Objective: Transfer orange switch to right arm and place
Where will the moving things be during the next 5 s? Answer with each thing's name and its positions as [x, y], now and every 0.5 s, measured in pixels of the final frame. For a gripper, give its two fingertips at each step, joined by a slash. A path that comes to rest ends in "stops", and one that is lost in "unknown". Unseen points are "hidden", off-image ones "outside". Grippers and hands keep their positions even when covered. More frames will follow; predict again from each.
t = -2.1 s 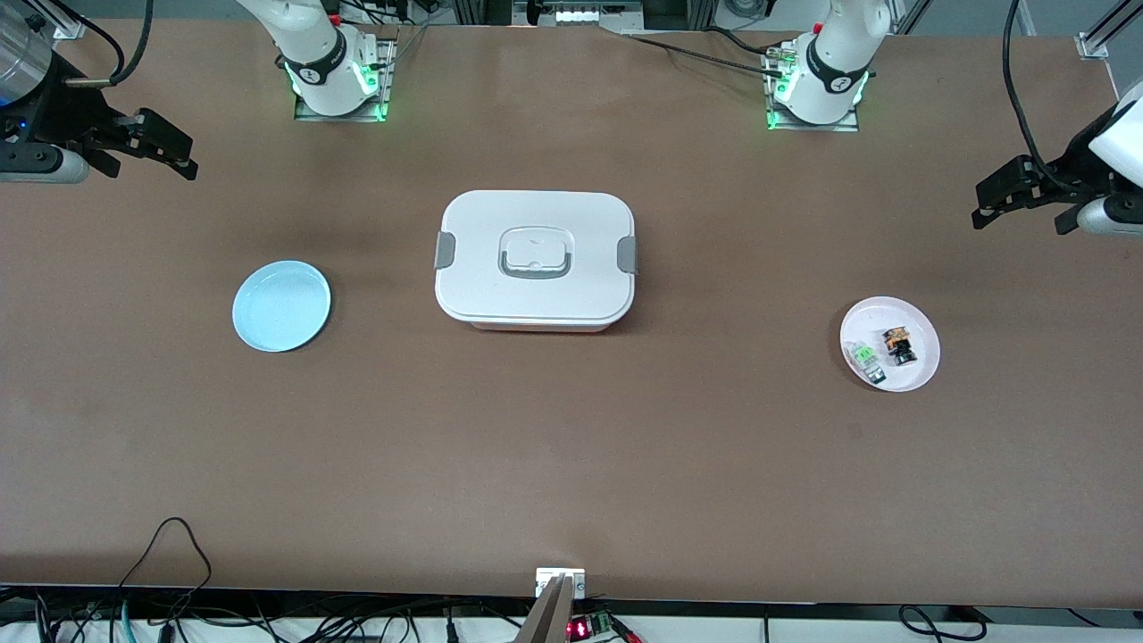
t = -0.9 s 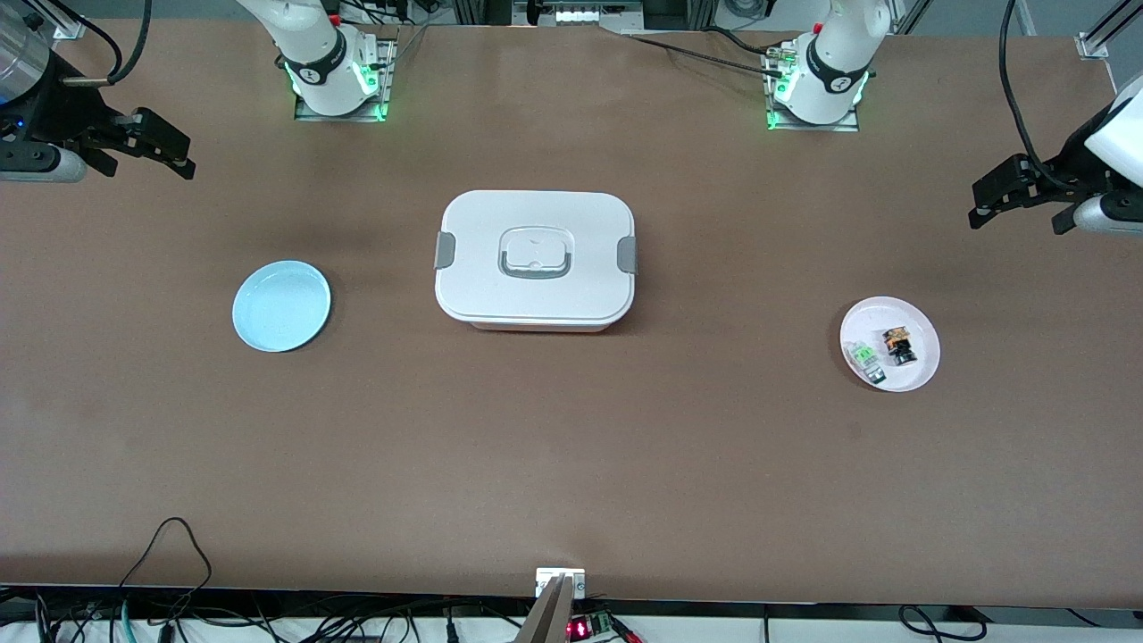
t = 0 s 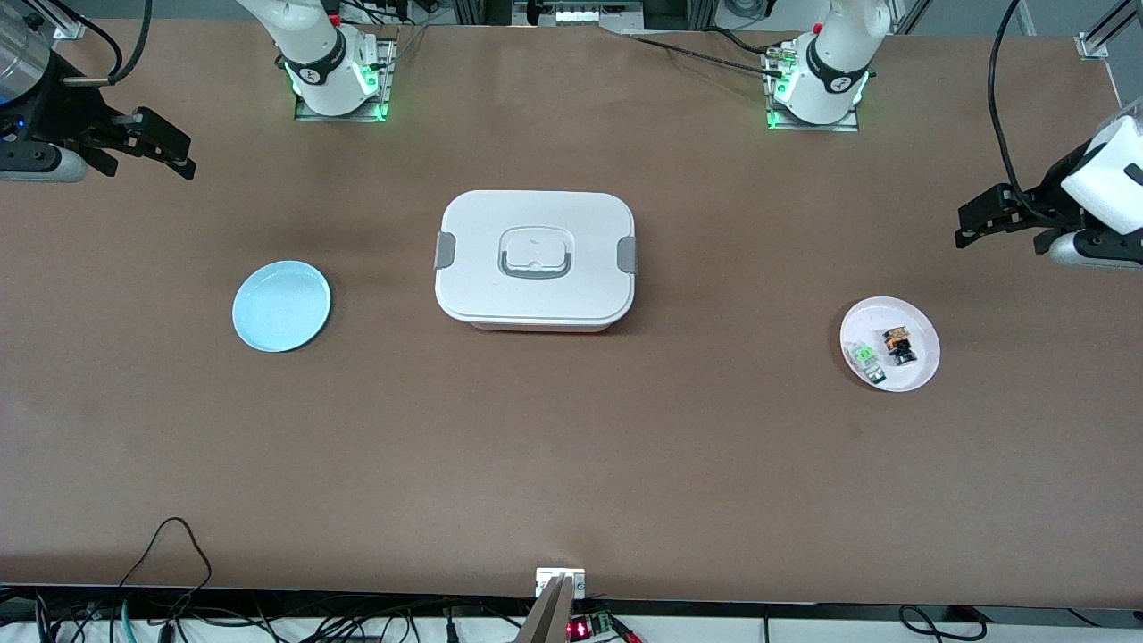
robot's left gripper: [959, 241]/[1032, 247] [944, 261]/[1009, 264] [931, 282]/[990, 292] [926, 285]/[974, 318] [922, 285]/[961, 325] [919, 294]/[966, 320] [917, 302]/[969, 312] [914, 308]/[960, 338] [920, 312]/[945, 358] [911, 318]/[926, 364] [897, 322]/[912, 366]

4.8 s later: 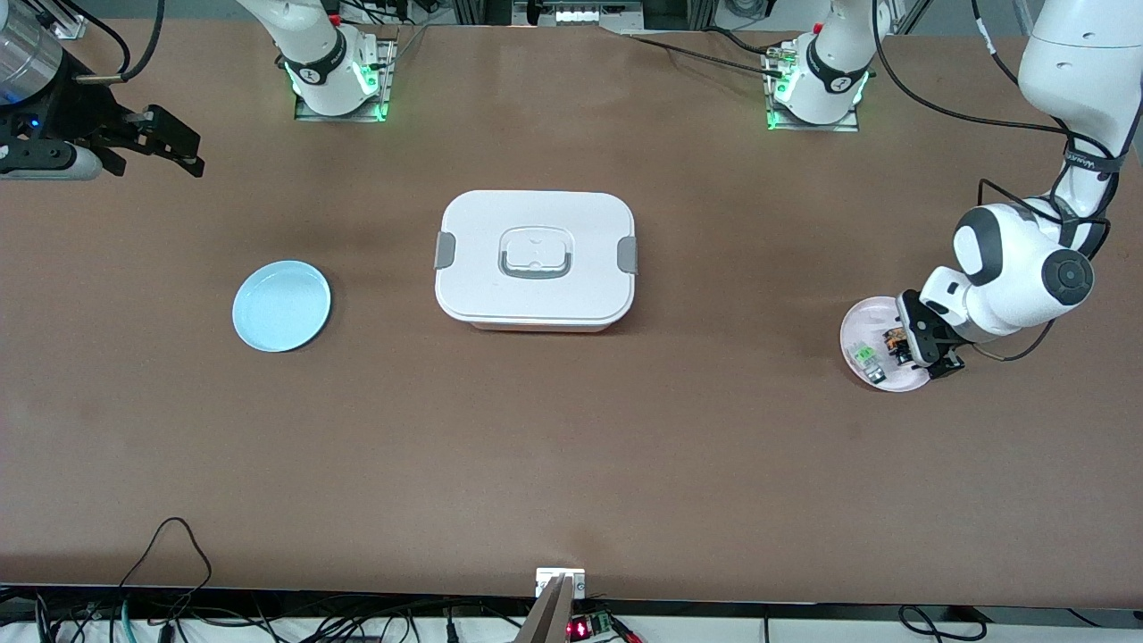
orange and black switch: [898, 345] [898, 345] [891, 341] [841, 325] [746, 316] [676, 276] [611, 230] [558, 200] [528, 185] [519, 179] [518, 179]
robot's left gripper: [900, 322]/[915, 366] [896, 326]/[910, 369] [897, 331]/[908, 364] [836, 307]/[846, 342] [735, 292]/[743, 333] [650, 250]/[653, 302] [601, 199]/[601, 256] [550, 168]/[552, 226] [522, 156]/[528, 215] [510, 150]/[517, 209] [510, 150]/[517, 209]
robot's right gripper: [126, 170]/[197, 171] [147, 173]/[220, 172] [143, 173]/[215, 172] [142, 172]/[215, 172] [141, 174]/[214, 173] [191, 187]/[256, 182] [305, 190]/[339, 175] [346, 194]/[343, 184] [415, 193]/[406, 184] [489, 190]/[480, 184] [530, 170]/[523, 165]

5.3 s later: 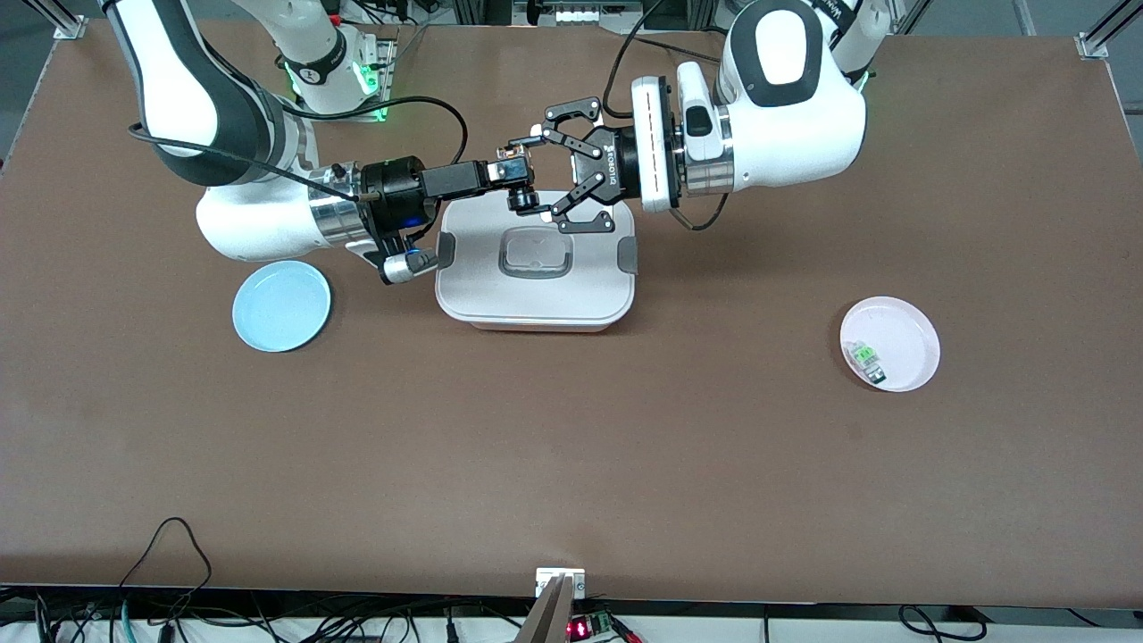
orange and black switch: [518, 179] [518, 179] [518, 179] [518, 179] [515, 180] [496, 192] [435, 231] [354, 269] [282, 292] [275, 303] [286, 309]
robot's left gripper: [510, 150]/[517, 209] [509, 150]/[517, 209] [509, 149]/[517, 209] [508, 148]/[517, 208] [519, 138]/[531, 219] [641, 247]/[667, 322] [807, 347]/[844, 403] [948, 360]/[1004, 409] [1021, 330]/[1093, 374] [1008, 266]/[1083, 286] [971, 222]/[1043, 211]
robot's right gripper: [531, 170]/[526, 166] [535, 166]/[532, 164] [535, 166]/[532, 164] [534, 166]/[531, 165] [534, 166]/[531, 164] [506, 186]/[512, 179] [432, 232]/[449, 219] [340, 271]/[356, 251] [260, 306]/[270, 284] [268, 314]/[276, 293] [278, 321]/[284, 302]

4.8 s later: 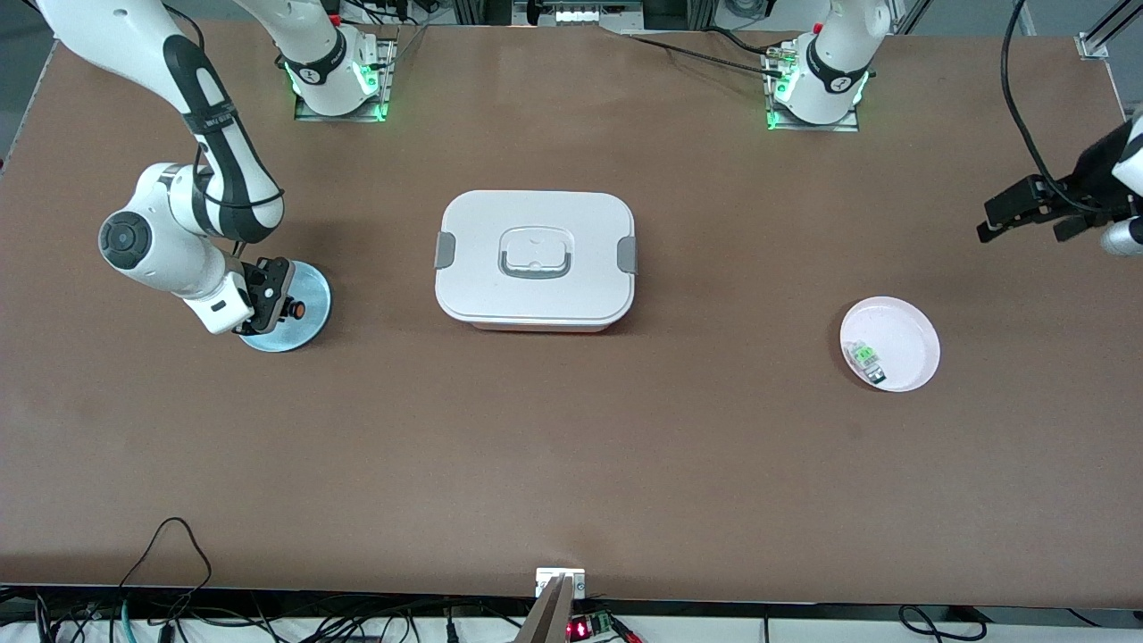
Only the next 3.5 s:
robot's right gripper: [277, 319]/[284, 300] [280, 325]/[287, 306] [276, 333]/[288, 298] [249, 348]/[266, 302] [207, 321]/[242, 275] [160, 260]/[217, 230] [128, 192]/[196, 178] [99, 180]/[168, 188]

